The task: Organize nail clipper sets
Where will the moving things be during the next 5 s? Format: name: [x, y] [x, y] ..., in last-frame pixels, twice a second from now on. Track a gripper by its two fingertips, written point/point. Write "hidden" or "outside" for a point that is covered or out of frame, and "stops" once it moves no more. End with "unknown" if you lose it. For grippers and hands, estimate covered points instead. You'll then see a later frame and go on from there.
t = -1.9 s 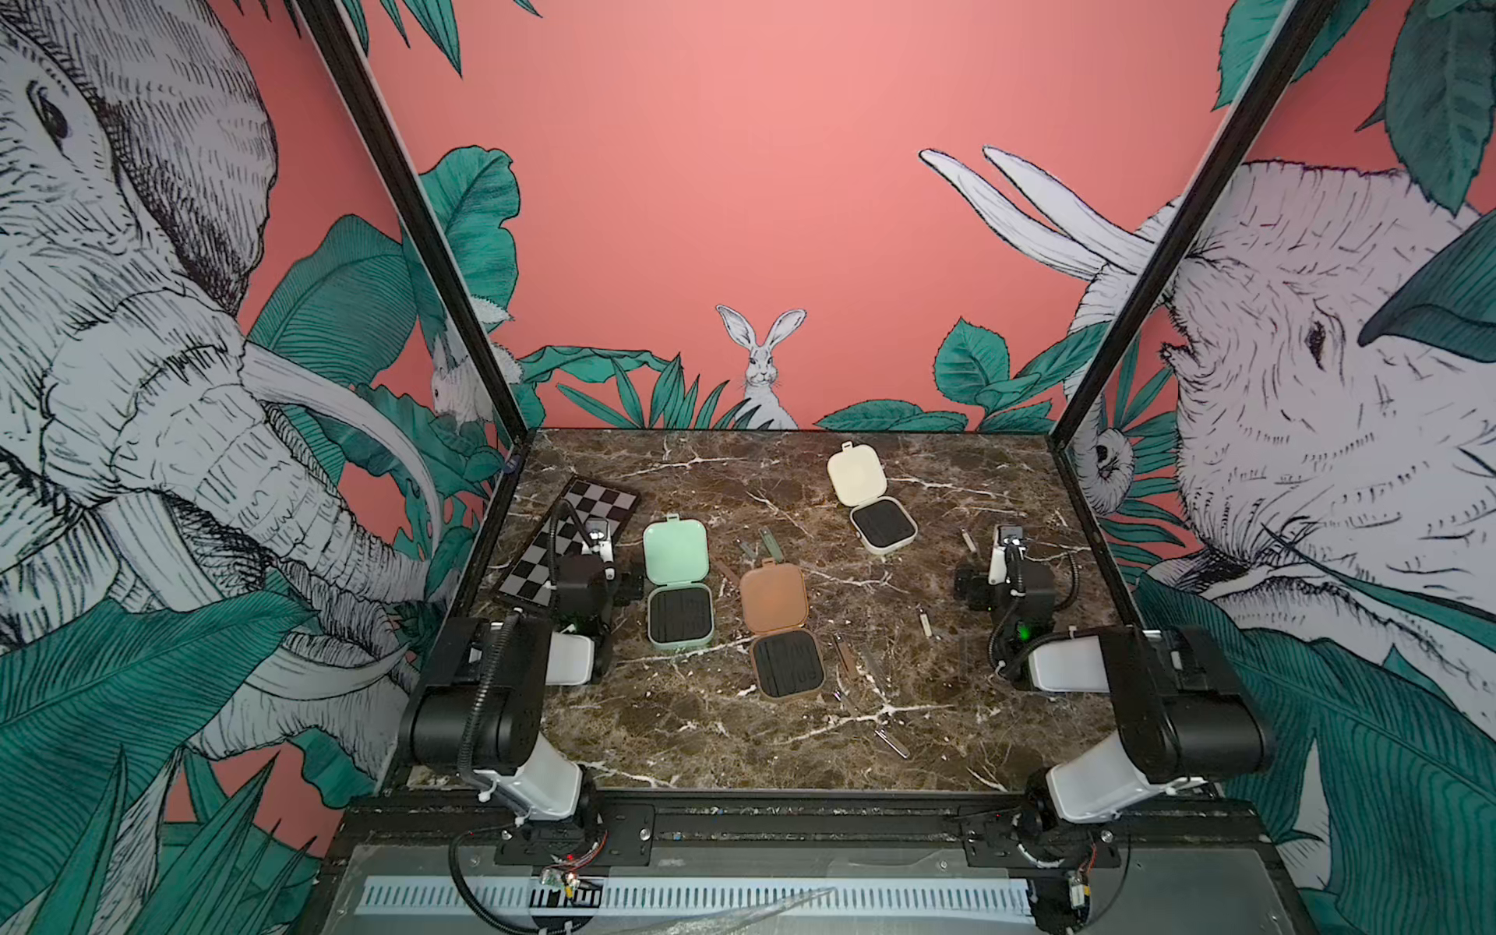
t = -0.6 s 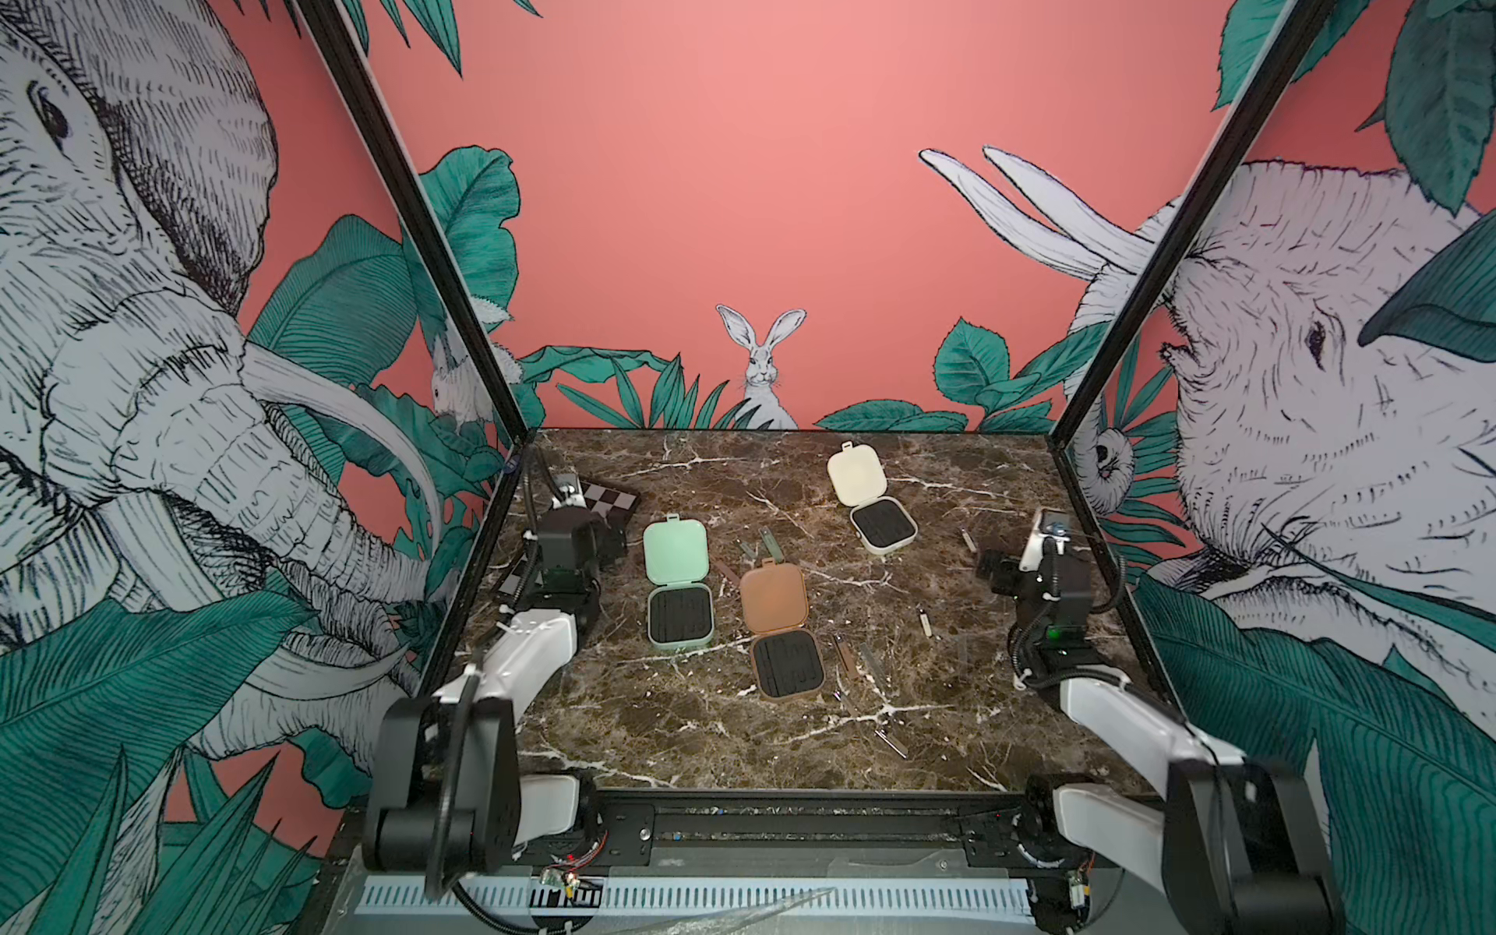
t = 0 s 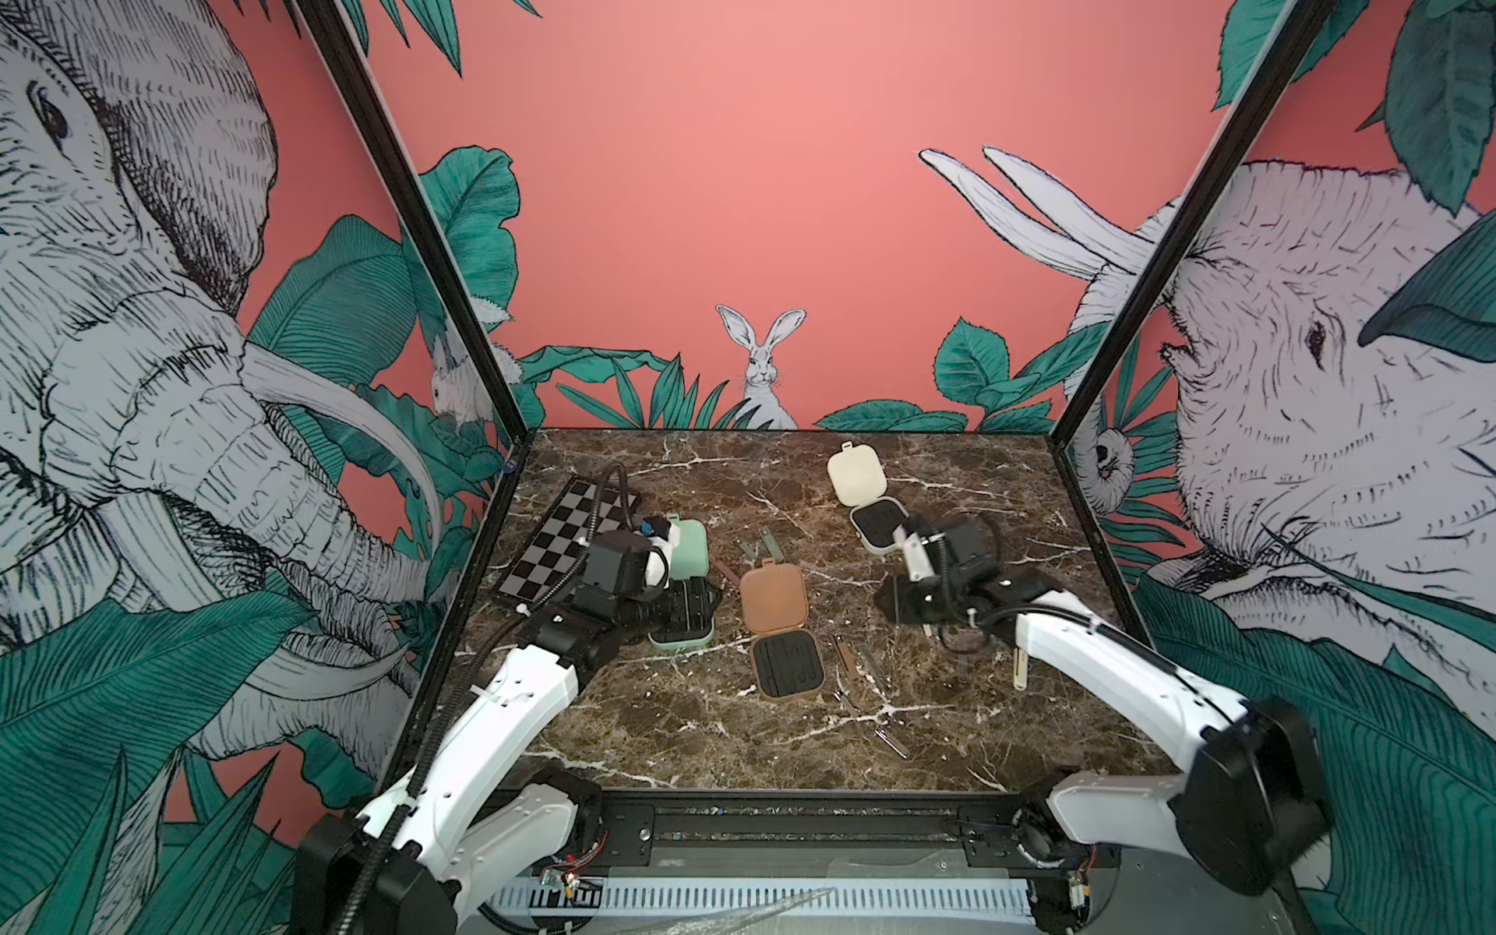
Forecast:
slim brown nail clipper: [867, 673] [867, 673] [867, 673] [867, 673] [866, 664] [849, 640] [833, 634] [824, 632] [820, 630] [809, 584] [809, 528]
left gripper: [713, 608]/[713, 589] [720, 619]/[720, 602] [724, 622]/[724, 605] [735, 620]/[733, 602] [774, 614]/[772, 595] [809, 611]/[808, 590] [821, 606]/[821, 587] [819, 602]/[819, 590] [818, 599]/[818, 591] [808, 564]/[808, 557] [807, 519]/[807, 512]
right gripper: [879, 610]/[881, 589] [868, 662]/[881, 652] [865, 677]/[880, 670] [867, 678]/[877, 673] [864, 667]/[872, 662] [845, 635]/[850, 628] [827, 627]/[831, 620] [815, 626]/[820, 619] [812, 622]/[817, 611] [829, 584]/[829, 568] [815, 529]/[815, 510]

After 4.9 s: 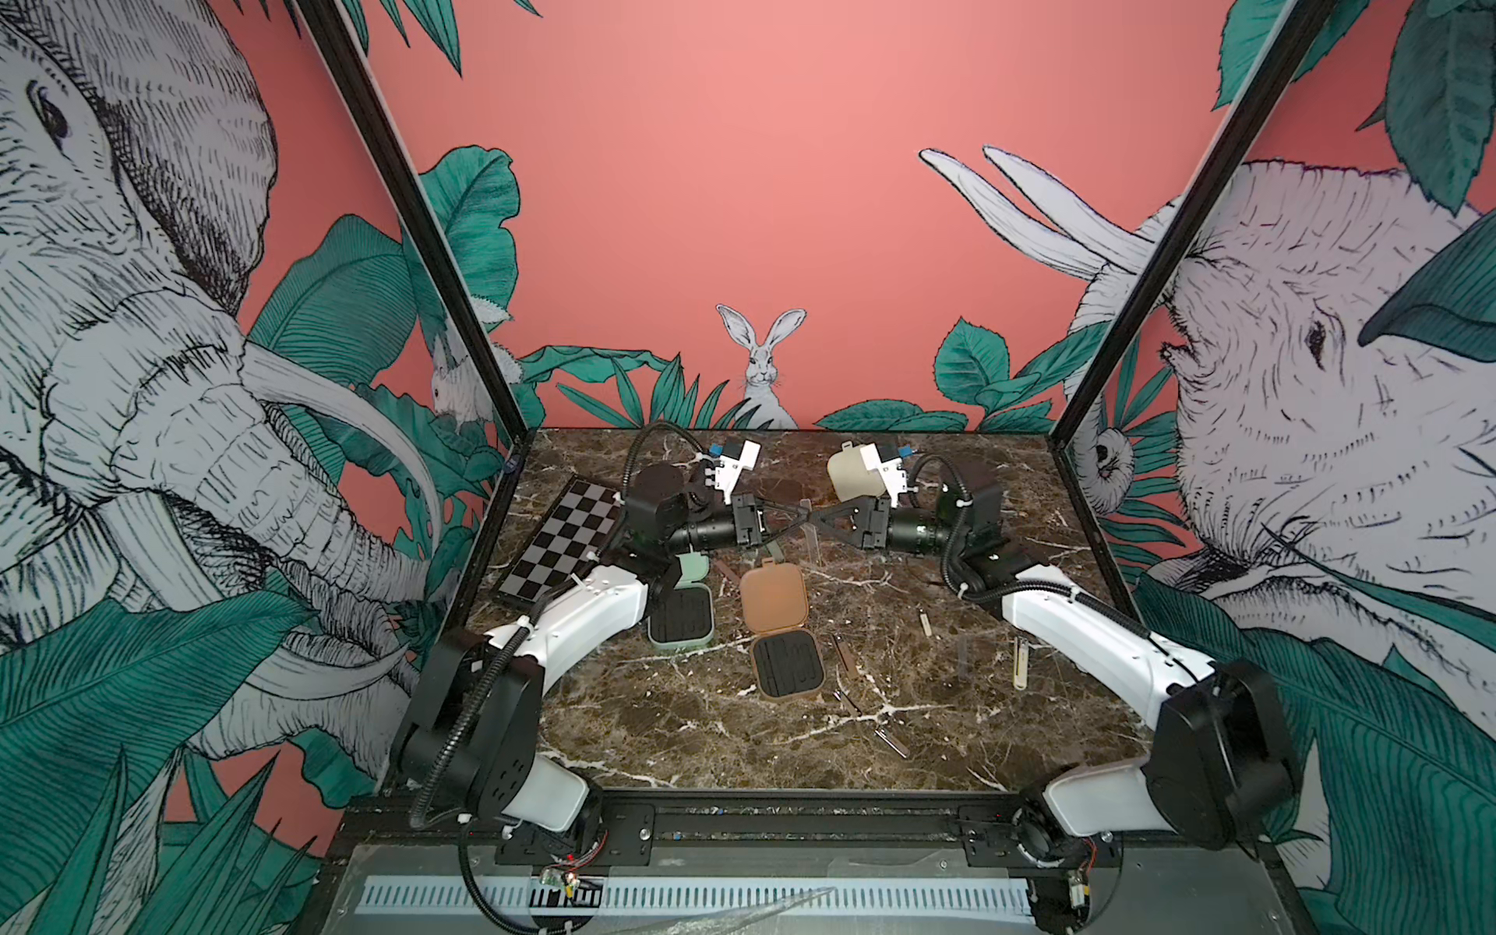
slim brown nail clipper: [809, 528] [809, 526] [809, 521] [806, 514] [809, 517] [809, 517] [809, 517] [820, 539] [853, 598] [842, 622] [834, 642]
left gripper: [806, 519]/[806, 512] [809, 519]/[809, 512] [806, 514]/[806, 507] [804, 512]/[804, 505] [806, 514]/[806, 507] [806, 514]/[806, 507] [806, 514]/[806, 507] [791, 538]/[795, 518] [753, 575]/[767, 556] [756, 585]/[770, 571] [750, 595]/[764, 584]
right gripper: [816, 528]/[816, 510] [811, 531]/[811, 512] [818, 533]/[818, 514] [813, 531]/[813, 512] [809, 540]/[809, 521] [811, 538]/[811, 520] [813, 535]/[813, 519] [821, 548]/[822, 540] [851, 598]/[853, 591] [839, 620]/[842, 613] [830, 640]/[835, 634]

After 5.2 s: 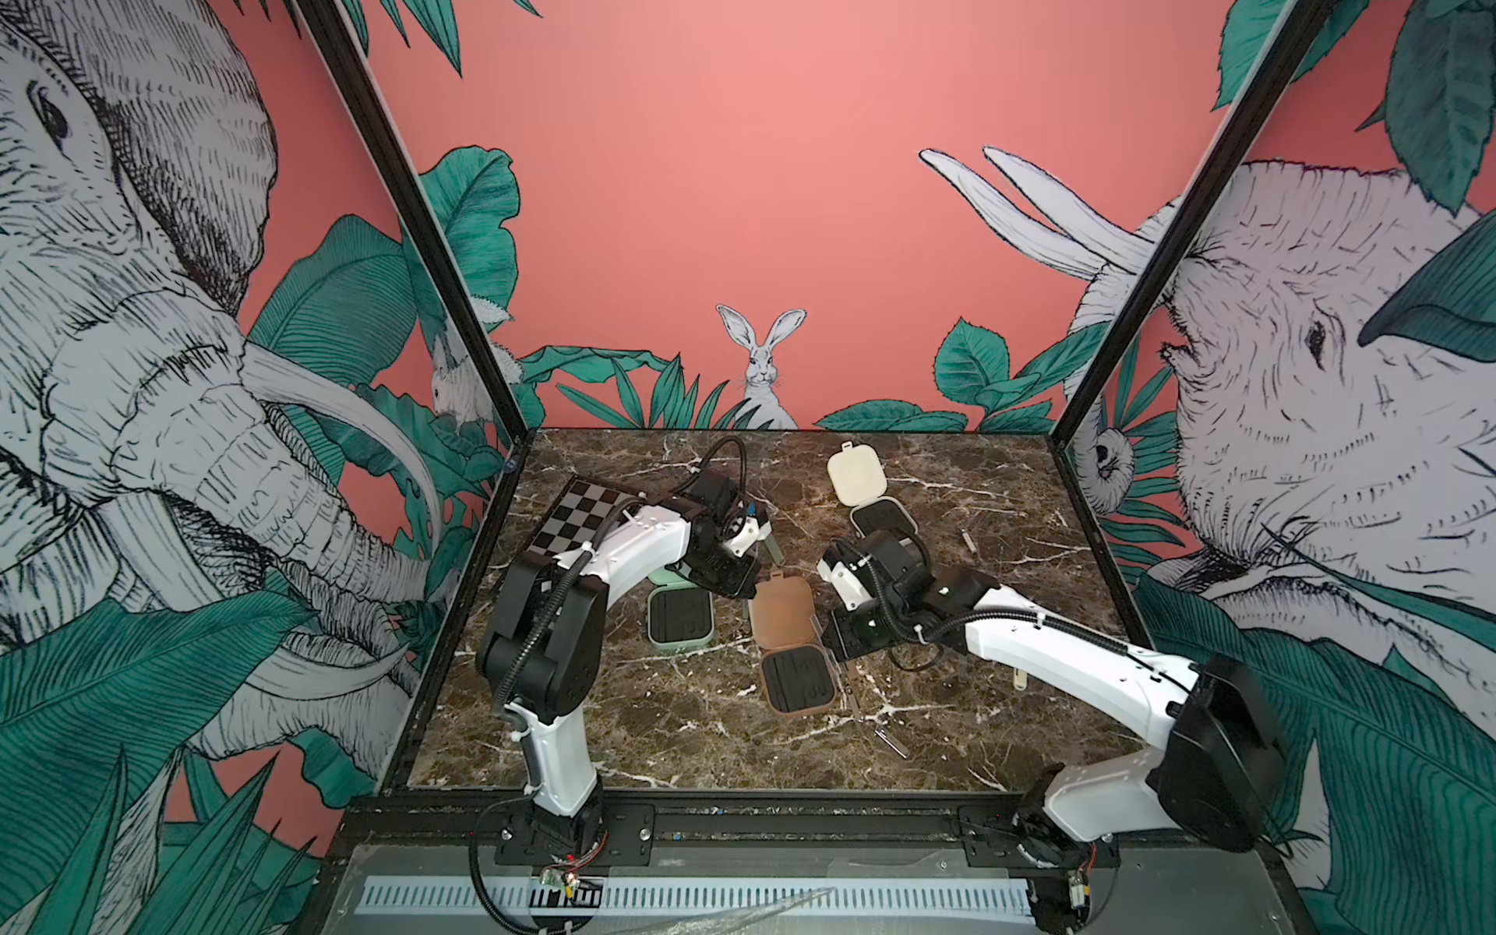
slim brown nail clipper: [832, 650] [799, 678] [792, 680] [792, 680] hidden hidden hidden hidden hidden hidden hidden
left gripper: [746, 598]/[760, 589] [732, 615]/[743, 601] [697, 626]/[713, 615] stops
right gripper: [827, 647]/[834, 643] [797, 678]/[804, 673] stops

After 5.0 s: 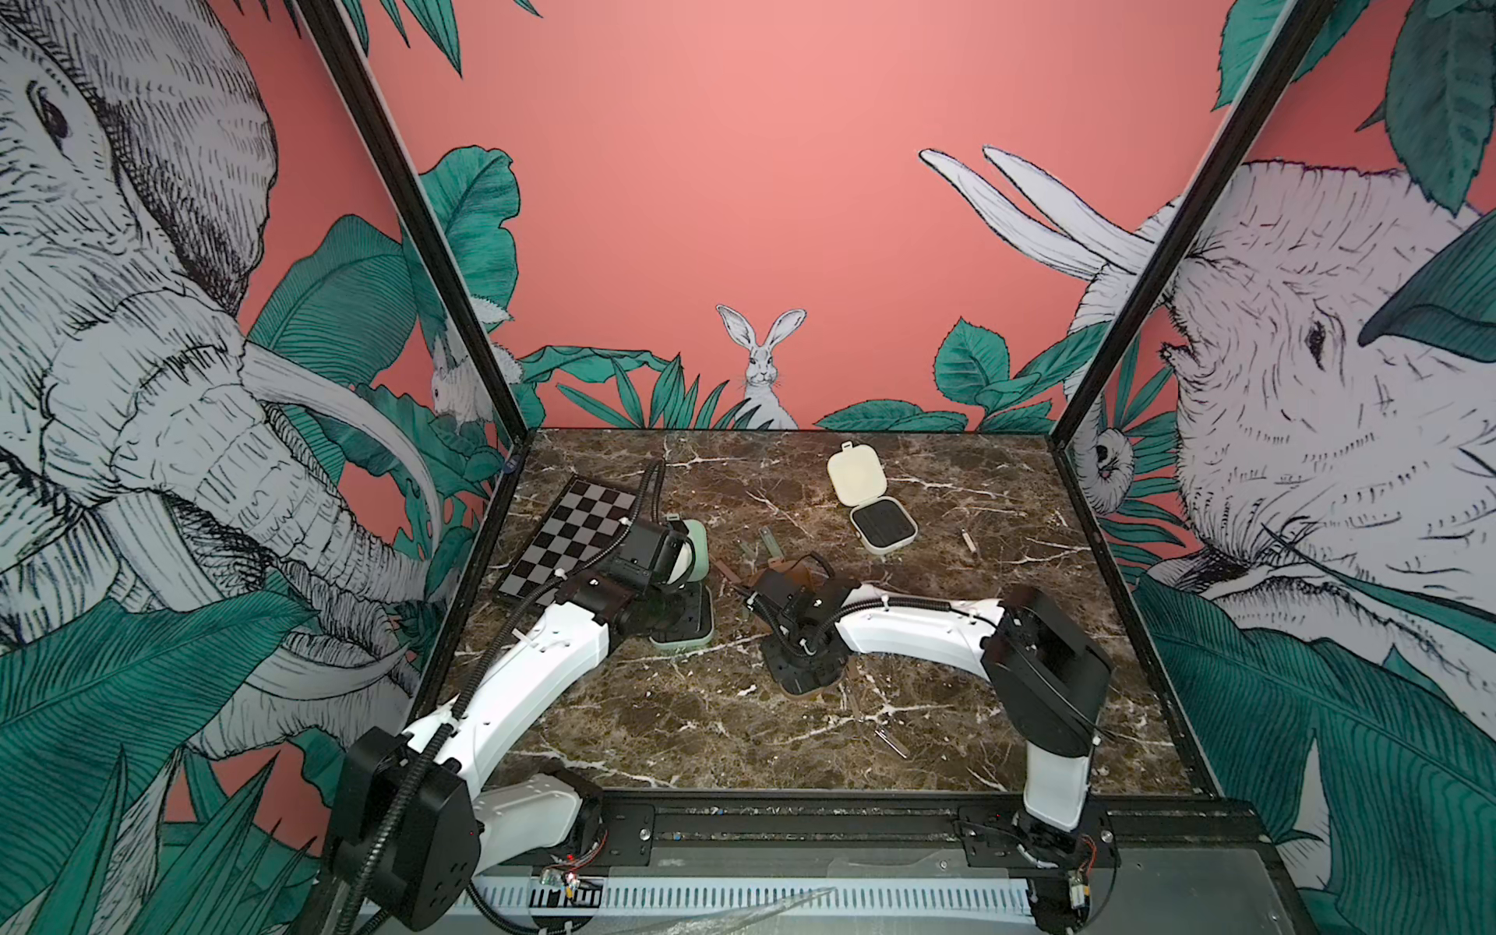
right gripper: [797, 673]/[804, 669] [825, 636]/[832, 631] [851, 654]/[860, 647] [847, 654]/[860, 647] [841, 647]/[857, 640] [834, 644]/[853, 638] [833, 645]/[852, 640] [830, 645]/[849, 640] [836, 641]/[855, 636] [839, 636]/[853, 628] [837, 633]/[849, 622]

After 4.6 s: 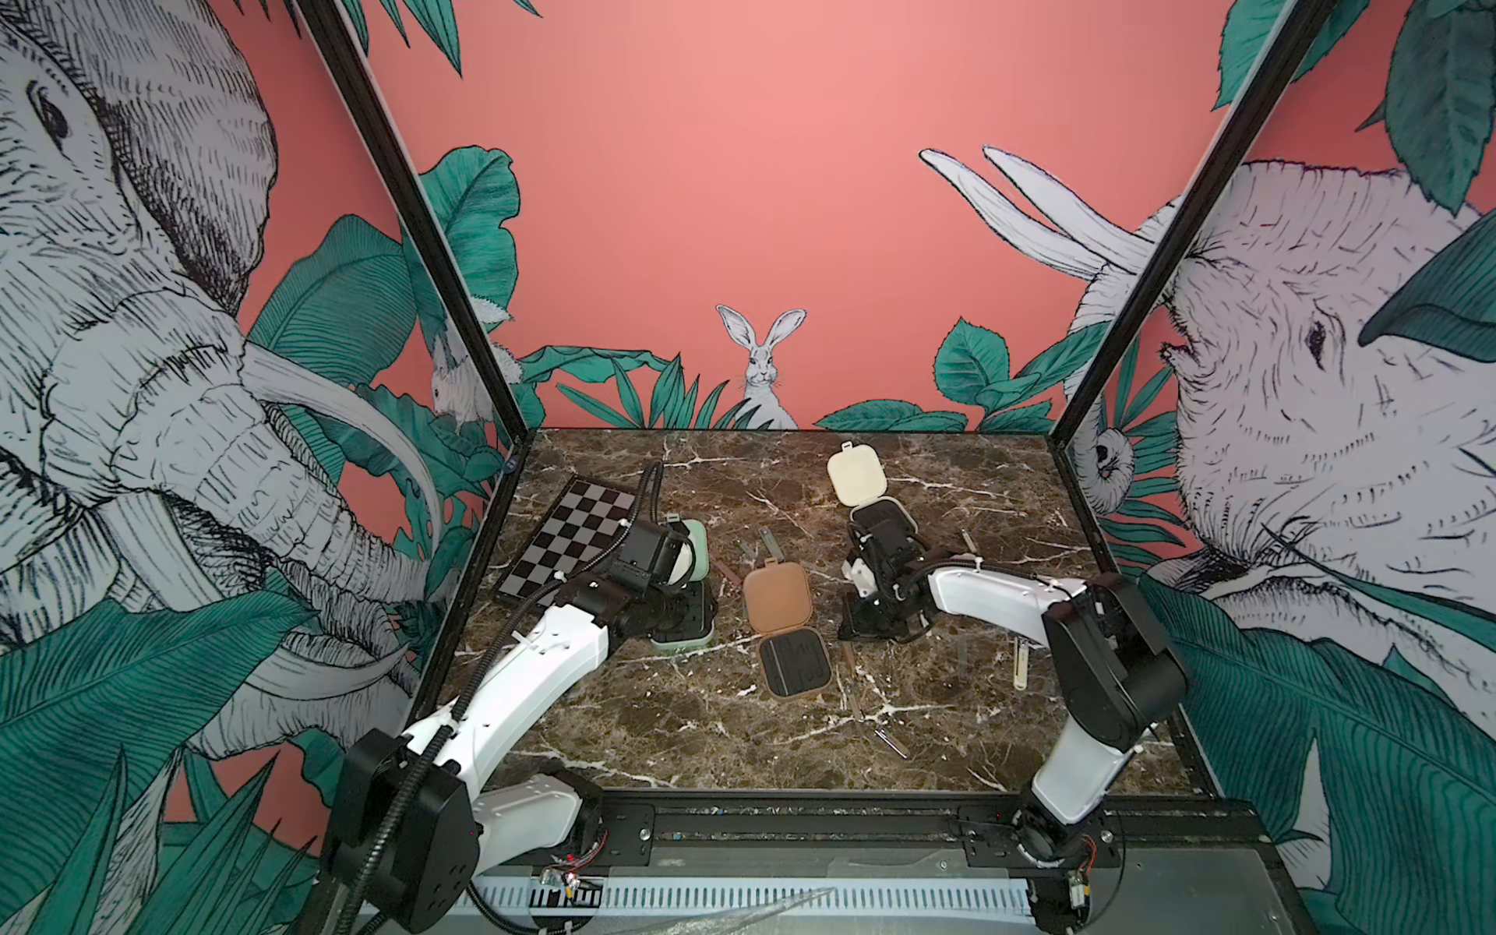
slim brown nail clipper: [844, 650] [844, 650] [844, 650] [844, 650] [844, 650] [844, 650] [844, 650] [844, 650] [837, 650] [799, 661] [795, 667]
left gripper: [697, 626]/[713, 615] [719, 614]/[729, 600] [742, 601]/[745, 585] [760, 591]/[757, 573] [755, 594]/[753, 575] [737, 606]/[734, 588] [729, 617]/[727, 601] [729, 617]/[727, 601] [728, 617]/[726, 601] [722, 619]/[720, 603] [716, 623]/[716, 607]
right gripper: [839, 636]/[853, 626] [837, 632]/[848, 621] [834, 629]/[843, 616] [837, 626]/[844, 612] [852, 627]/[861, 614] [839, 630]/[853, 623] [837, 634]/[853, 629] [838, 637]/[850, 632] [831, 637]/[840, 632] [791, 651]/[800, 647] [788, 658]/[797, 656]

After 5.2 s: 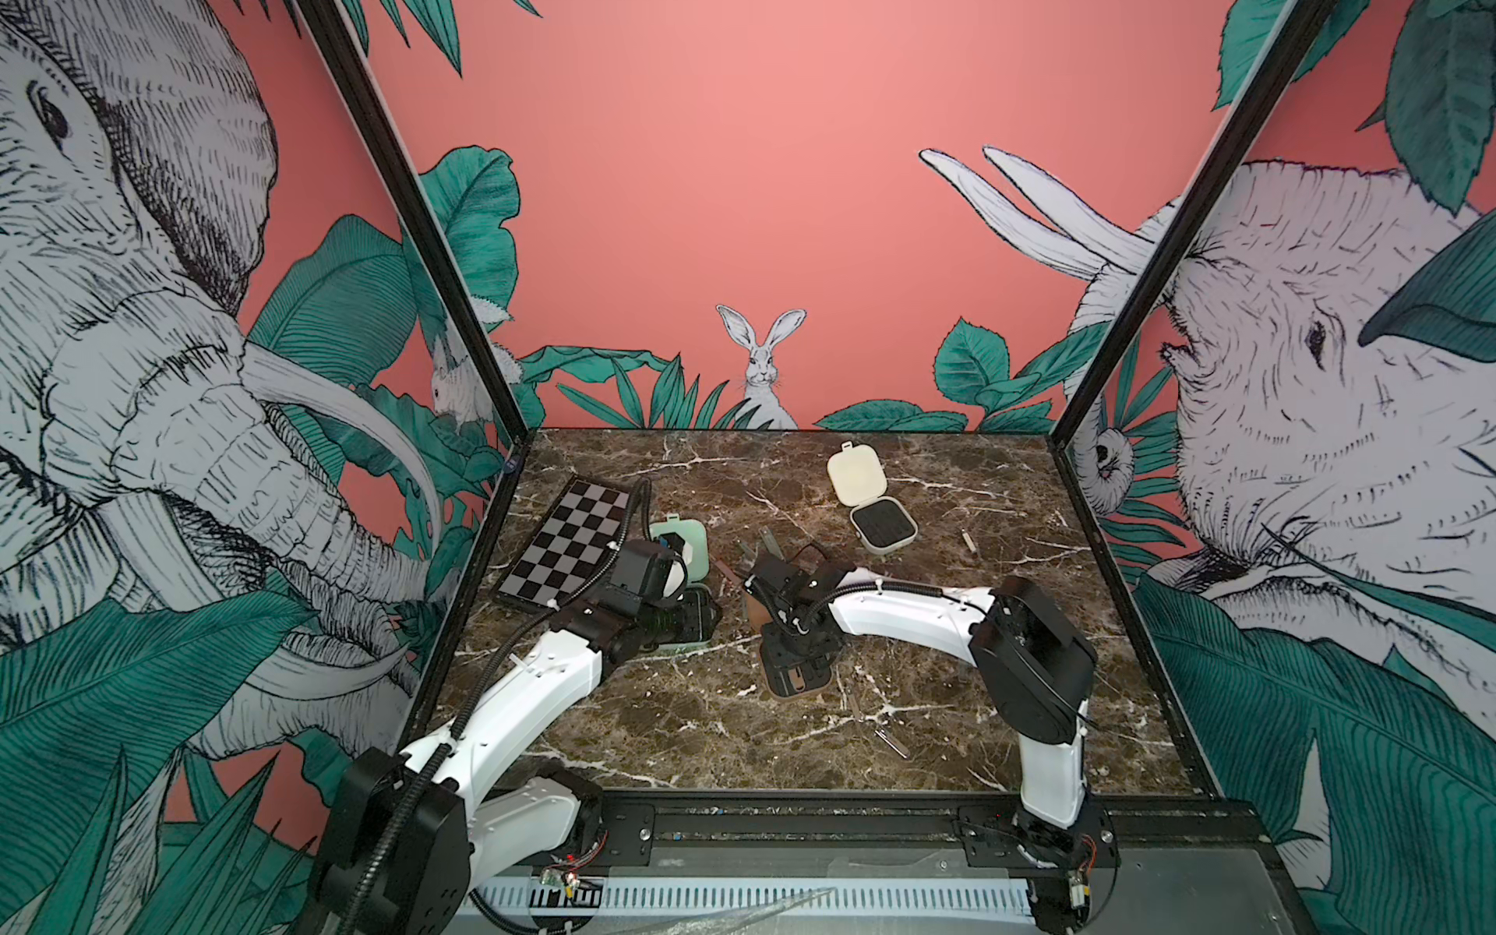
right gripper: [788, 659]/[797, 657] [785, 659]/[795, 657] [785, 657]/[795, 654] [788, 648]/[799, 645] [784, 638]/[799, 635] [781, 640]/[799, 637] [786, 637]/[805, 634] [820, 674]/[839, 669] [860, 722]/[879, 713] [842, 710]/[861, 703] [837, 699]/[854, 692]

